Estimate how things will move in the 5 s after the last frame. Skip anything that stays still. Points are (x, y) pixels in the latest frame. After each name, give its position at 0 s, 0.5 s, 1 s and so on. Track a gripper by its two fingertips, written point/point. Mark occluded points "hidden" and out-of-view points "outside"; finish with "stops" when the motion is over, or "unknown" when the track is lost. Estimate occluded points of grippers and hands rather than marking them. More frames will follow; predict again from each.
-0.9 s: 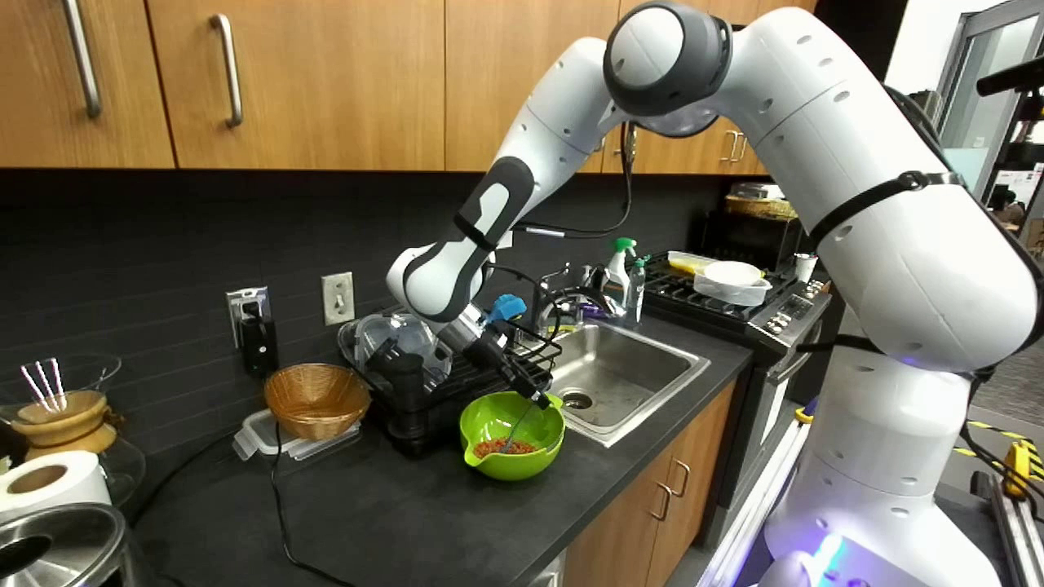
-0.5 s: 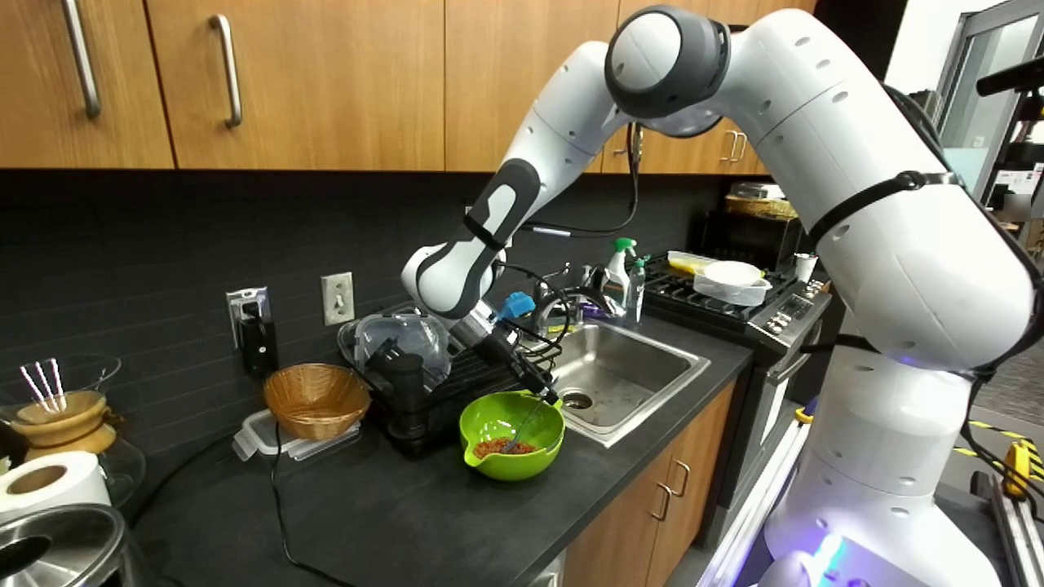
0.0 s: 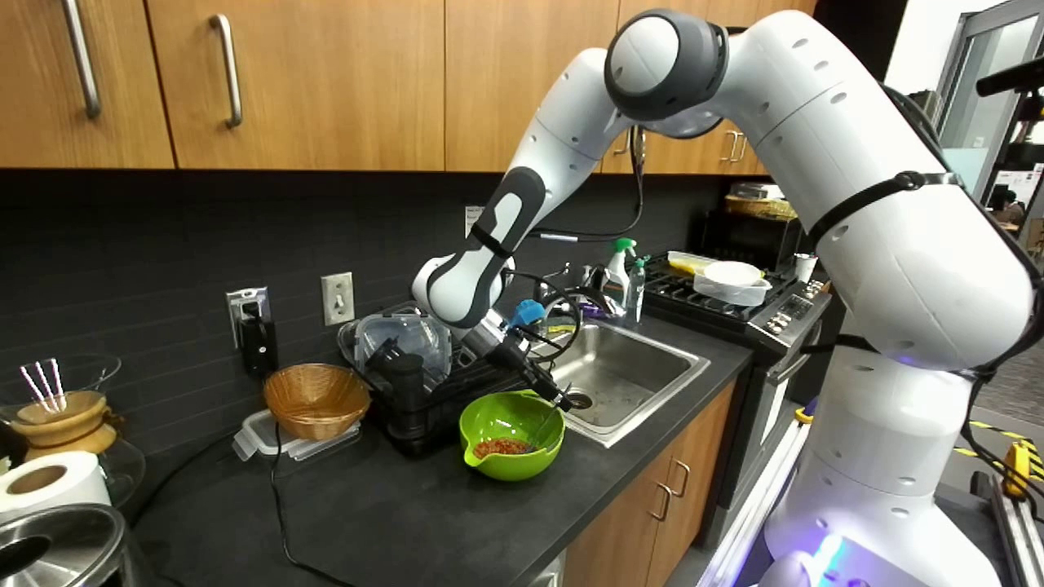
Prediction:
gripper: (567, 403)/(569, 406) (565, 407)/(567, 410) (546, 402)/(548, 405) (553, 402)/(554, 405) (547, 403)/(549, 407) (554, 403)/(557, 407) (556, 401)/(559, 406) (552, 396)/(559, 409) (542, 385)/(552, 411) (542, 392)/(549, 423) (556, 383)/(562, 418)

